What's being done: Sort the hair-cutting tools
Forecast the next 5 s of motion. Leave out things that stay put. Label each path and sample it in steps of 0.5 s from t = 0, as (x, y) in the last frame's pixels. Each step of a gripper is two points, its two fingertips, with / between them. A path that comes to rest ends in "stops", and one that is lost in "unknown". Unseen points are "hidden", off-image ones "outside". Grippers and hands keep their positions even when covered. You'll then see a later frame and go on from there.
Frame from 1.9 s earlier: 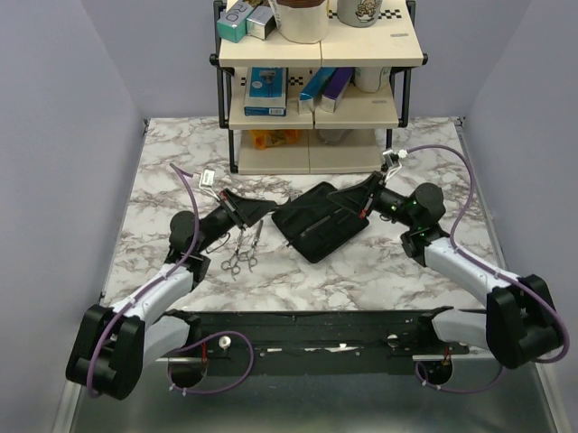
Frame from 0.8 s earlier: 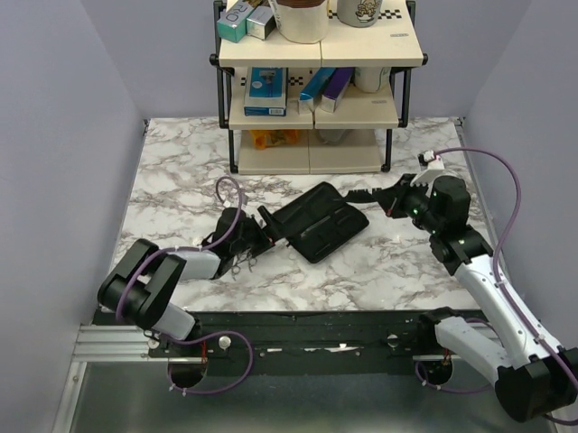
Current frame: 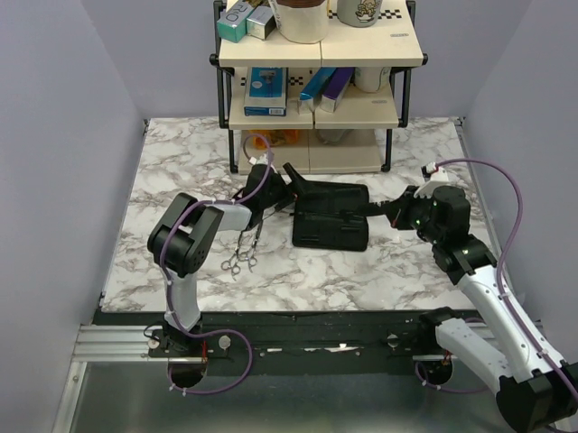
black comb: (362, 210) (361, 207) (363, 203) (365, 204) (367, 205) (366, 206) (358, 209) (346, 212) (340, 215) (337, 215) (335, 215)
robot's left gripper: (296, 196)/(313, 186) (285, 202)/(306, 194) (290, 198)/(311, 190) (292, 196)/(313, 189) (295, 196)/(315, 189) (295, 196)/(316, 189) (296, 197)/(316, 189) (297, 195)/(318, 188) (297, 198)/(317, 191) stops
robot's right gripper: (383, 206)/(383, 206) (385, 201)/(385, 201) (382, 199)/(382, 199) (384, 200)/(384, 200) (387, 201)/(387, 201) (388, 203)/(388, 203) (382, 205)/(382, 205) (368, 211)/(368, 211) (358, 216)/(358, 216) (355, 219)/(355, 219) (351, 218)/(353, 219)

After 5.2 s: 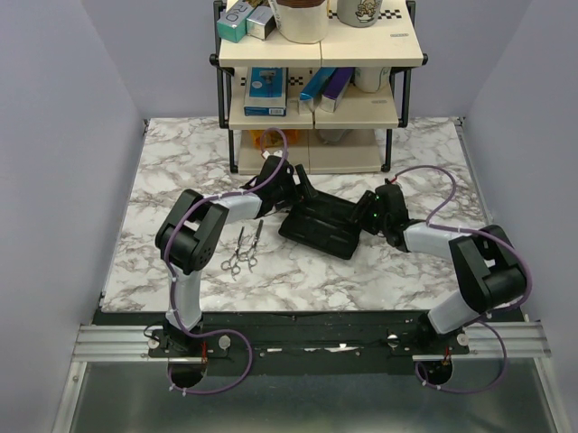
silver thinning shears: (252, 247) (252, 247) (252, 247) (252, 247) (252, 247) (252, 247) (252, 247) (257, 250) (270, 259) (295, 274) (328, 267)
robot's left gripper: (296, 200)/(316, 193) (295, 202)/(315, 195) (278, 198)/(301, 191) (226, 201)/(254, 192) (199, 228)/(228, 219) (193, 234)/(223, 226) (192, 234)/(222, 226) (192, 234)/(222, 226) (194, 233)/(224, 225) (206, 227)/(234, 220) (239, 224)/(259, 221)
robot's right gripper: (346, 215)/(357, 221) (360, 211)/(375, 216) (334, 220)/(350, 220) (274, 231)/(292, 229) (252, 237)/(270, 238) (249, 241)/(267, 243) (249, 243)/(262, 244) (256, 245)/(260, 245) (269, 257)/(271, 257) (292, 281)/(294, 280) (325, 264)/(327, 263)

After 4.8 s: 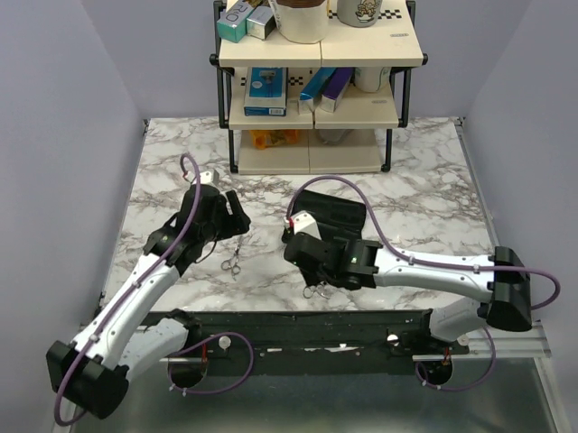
silver thinning shears: (312, 277) (352, 253) (354, 241) (352, 249) (355, 254) (359, 259) (358, 263) (350, 256) stops
robot's left gripper: (226, 224)/(248, 219) (265, 219)/(281, 218) (274, 235)/(289, 236) (271, 242)/(287, 242) (269, 243)/(286, 243) stops
robot's right gripper: (304, 270)/(306, 269) (351, 245)/(353, 244) (357, 235)/(358, 234) (351, 248)/(352, 247) (353, 250)/(353, 249) (359, 262)/(360, 261) (358, 262)/(359, 261) (350, 254)/(350, 253) (348, 257)/(348, 256) (342, 258)/(345, 253) (347, 255)/(347, 255)

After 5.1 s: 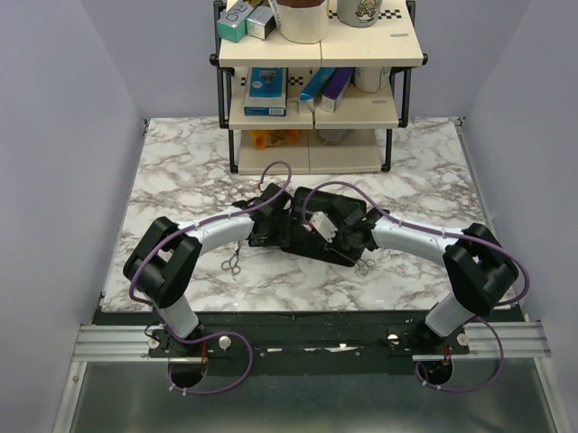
black zip tool case: (323, 226) (323, 226) (322, 227) (320, 227) (313, 224) (310, 223) (306, 220) (305, 216) stops
silver thinning shears: (350, 258) (363, 252) (358, 259) (348, 257) (336, 254) (334, 254) (328, 252) hidden hidden (328, 246) (328, 246)
robot's left gripper: (267, 244)/(284, 244) (267, 244)/(285, 244) (266, 245)/(284, 245) (266, 245)/(284, 245) (265, 246)/(283, 246) (265, 246)/(282, 246) (265, 246)/(283, 246) (266, 247)/(284, 247) (259, 243)/(278, 244) (241, 221)/(260, 218) (243, 228)/(263, 226)
robot's right gripper: (350, 255)/(350, 255) (361, 250)/(361, 250) (356, 259)/(356, 259) (344, 257)/(344, 257) (331, 254)/(331, 254) (334, 254)/(334, 254) (331, 251)/(331, 251) (324, 245)/(324, 245) (324, 242)/(324, 242) (339, 222)/(345, 215) (335, 246)/(346, 228)

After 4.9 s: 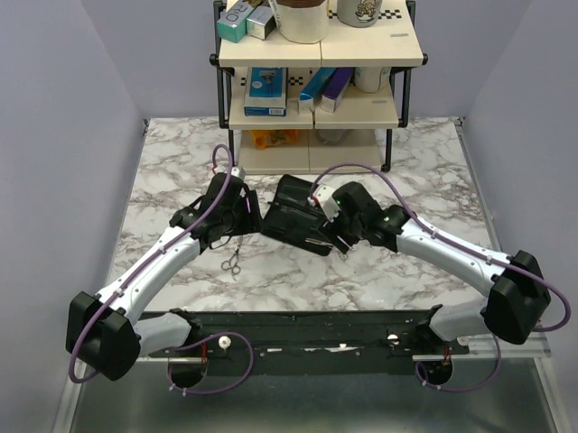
silver thinning shears: (328, 246) (328, 246) (328, 246) (330, 246) (333, 241) (337, 237) (339, 236) (337, 239) (335, 241) (336, 247) (329, 244)
robot's left gripper: (243, 226)/(263, 224) (244, 233)/(264, 232) (245, 233)/(264, 231) (245, 234)/(265, 232) (249, 223)/(268, 221) (253, 229)/(271, 226) (256, 234)/(274, 232) stops
robot's right gripper: (335, 241)/(348, 223) (339, 256)/(346, 237) (333, 256)/(338, 240) (336, 249)/(337, 246) (340, 242)/(341, 239) (345, 238)/(346, 235) (348, 240)/(350, 237) (343, 243)/(344, 240) (338, 243)/(340, 240) (342, 250)/(343, 247) (336, 245)/(337, 242)

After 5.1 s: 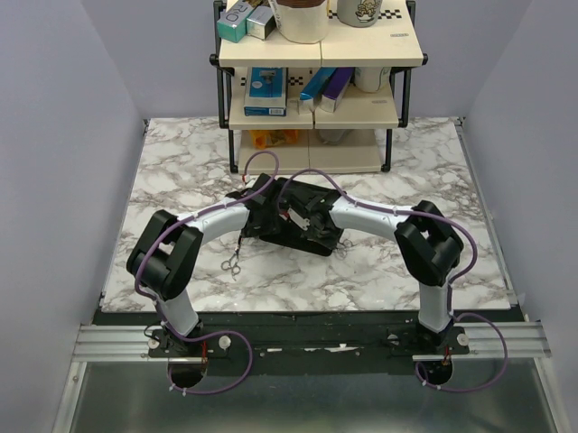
black zip tool case: (303, 216) (301, 216) (299, 216) (290, 215) (284, 215) (284, 215) (284, 215) (288, 217) (290, 219) (295, 225) (304, 228)
silver thinning shears: (326, 243) (318, 237) (315, 240) (298, 242) (291, 242) (291, 242) (291, 242) (295, 243) (295, 244) (296, 248) (307, 252)
robot's left gripper: (256, 235)/(274, 232) (254, 234)/(272, 232) (253, 234)/(271, 231) (247, 235)/(265, 232) (235, 225)/(248, 221) (231, 224)/(231, 224) (241, 223)/(241, 223) (249, 228)/(249, 228) (249, 229)/(249, 229) (252, 230)/(252, 230) (263, 232)/(263, 232)
robot's right gripper: (334, 245)/(336, 242) (326, 245)/(327, 242) (322, 246)/(323, 242) (305, 245)/(306, 242) (296, 244)/(298, 241) (296, 244)/(298, 241) (296, 244)/(298, 241) (304, 247)/(305, 244) (295, 244)/(296, 241) (290, 253)/(293, 247) (301, 247)/(306, 237)

